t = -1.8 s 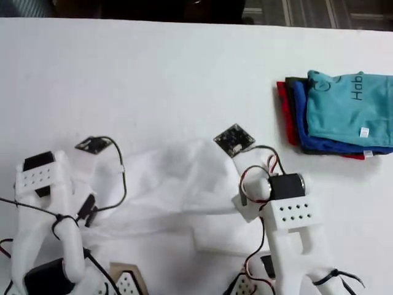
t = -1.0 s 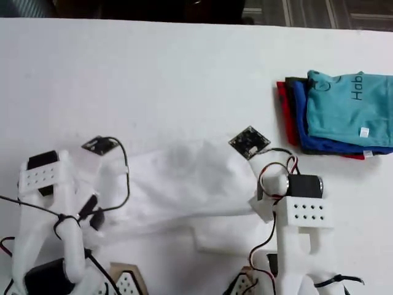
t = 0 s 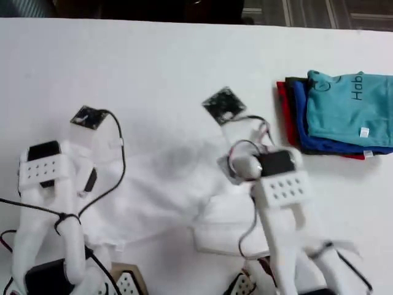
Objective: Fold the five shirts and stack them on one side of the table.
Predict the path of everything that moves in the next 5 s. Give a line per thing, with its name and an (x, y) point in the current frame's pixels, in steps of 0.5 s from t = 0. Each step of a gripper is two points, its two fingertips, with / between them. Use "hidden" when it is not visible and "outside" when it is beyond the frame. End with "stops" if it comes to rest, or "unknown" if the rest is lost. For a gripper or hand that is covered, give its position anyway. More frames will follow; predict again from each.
white shirt: (174, 194) (174, 194) (174, 194) (174, 193) (174, 187) (174, 179) (173, 172) stops
left gripper: (87, 194)/(81, 192) (85, 181)/(78, 181) (77, 174)/(71, 173) (80, 175)/(74, 173) (86, 169)/(80, 167) (91, 160)/(85, 159) (95, 153)/(89, 151) (95, 154)/(89, 153) (97, 182)/(90, 181) (103, 203)/(96, 202) (103, 204)/(96, 203)
right gripper: (227, 161)/(223, 166) (221, 165)/(222, 171) (222, 161)/(224, 167) (229, 153)/(231, 158) (227, 142)/(228, 147) (222, 129)/(223, 135) (217, 117)/(218, 124) (215, 109)/(214, 120) (201, 111)/(202, 125) (206, 152)/(208, 164) (216, 174)/(216, 186)

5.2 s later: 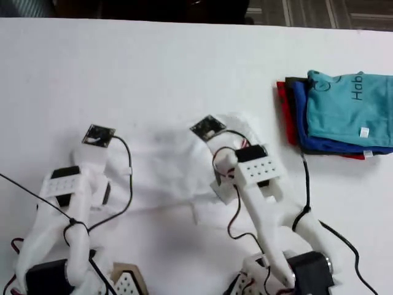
white shirt: (173, 171) (173, 171) (173, 171) (173, 171) (173, 171) (173, 171) (172, 169) (171, 167) (170, 164) (170, 162) (168, 161)
right gripper: (219, 183)/(219, 195) (220, 186)/(221, 198) (215, 184)/(215, 196) (206, 203)/(207, 216) (201, 213)/(204, 227) (201, 221)/(205, 231) (204, 208)/(206, 214) (205, 179)/(208, 185) (207, 151)/(210, 156) (213, 129)/(216, 134) (206, 135)/(208, 140)

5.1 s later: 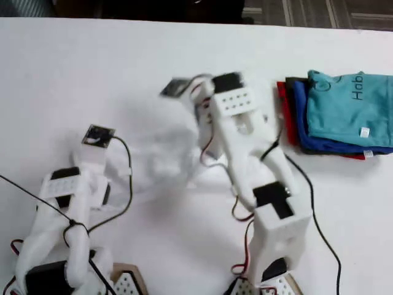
white shirt: (168, 161) (168, 162) (168, 163) (168, 163) (168, 163) (168, 163) (167, 163) (155, 165) (137, 169) (119, 173) (133, 170)
left gripper: (103, 205)/(96, 203) (103, 205)/(96, 203) (101, 199)/(95, 198) (97, 189)/(82, 190) (95, 187)/(74, 190) (96, 186)/(74, 191) (92, 186)/(78, 189) (75, 185)/(68, 186) (64, 184)/(58, 185) (53, 183)/(47, 185) (113, 171)/(108, 169)
right gripper: (203, 137)/(206, 143) (190, 144)/(194, 156) (195, 143)/(199, 158) (217, 135)/(220, 153) (231, 140)/(231, 158) (243, 149)/(241, 167) (244, 151)/(242, 167) (245, 152)/(243, 168) (252, 183)/(250, 195) (260, 215)/(257, 222) (259, 211)/(257, 218)

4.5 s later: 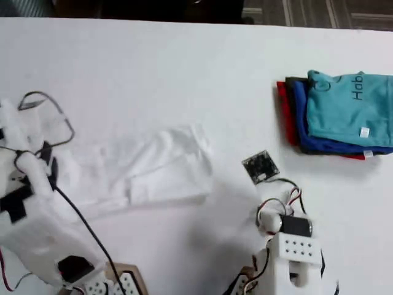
white shirt: (119, 173) (133, 170) (148, 167) (160, 166) (164, 166) stops
left gripper: (53, 183)/(47, 185) (113, 171)/(108, 169) (161, 164)/(156, 160) (186, 162)/(181, 158) (197, 155)/(188, 150) (199, 142)/(182, 136) (189, 177)/(181, 173) (188, 185)/(180, 181) (168, 167)/(160, 164) (131, 145)/(122, 143) (115, 149)/(107, 148)
right gripper: (260, 215)/(257, 222) (259, 211)/(257, 218) (259, 209)/(256, 216) (259, 209)/(256, 216) (259, 209)/(256, 216) (259, 209)/(256, 216) (259, 209)/(257, 216) (267, 205)/(263, 212) (273, 202)/(270, 209) (263, 189)/(259, 197) (237, 175)/(233, 184)

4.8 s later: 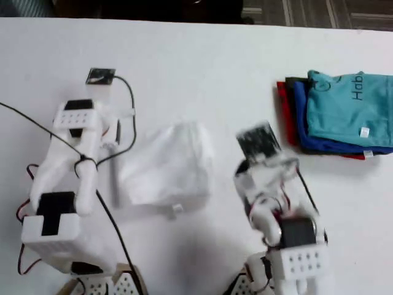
left gripper: (115, 149)/(107, 147) (115, 150)/(107, 149) (114, 152)/(106, 151) (118, 163)/(111, 162) (126, 181)/(118, 179) (133, 199)/(125, 197) (132, 199)/(125, 196) (131, 162)/(123, 160) (136, 156)/(128, 153) (133, 155)/(126, 152) (113, 150)/(105, 148)
right gripper: (244, 172)/(239, 181) (226, 180)/(224, 188) (209, 187)/(208, 195) (199, 175)/(200, 182) (194, 149)/(196, 156) (189, 122)/(192, 130) (193, 114)/(196, 123) (195, 171)/(196, 179) (200, 190)/(201, 197) (195, 171)/(196, 179) (184, 154)/(187, 164)

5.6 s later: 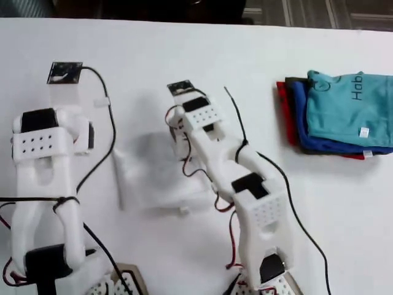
white shirt: (166, 169) (166, 168) (223, 133) (266, 120) (308, 108) (343, 97) (348, 95) (348, 99) stops
left gripper: (90, 153)/(82, 153) (90, 153)/(82, 153) (90, 153)/(82, 153) (92, 157)/(84, 157) (94, 161)/(86, 161) (95, 164)/(87, 164) (95, 164)/(87, 164) (95, 164)/(87, 164) (95, 169)/(87, 169) (94, 192)/(86, 192) (90, 206)/(82, 205)
right gripper: (174, 136)/(183, 159) (179, 135)/(189, 160) (238, 103)/(243, 109) (285, 97)/(288, 103) (333, 91)/(332, 98) (371, 84)/(369, 92) (376, 82)/(374, 89) (381, 86)/(379, 95) (383, 81)/(379, 95) (375, 86)/(367, 101) outside

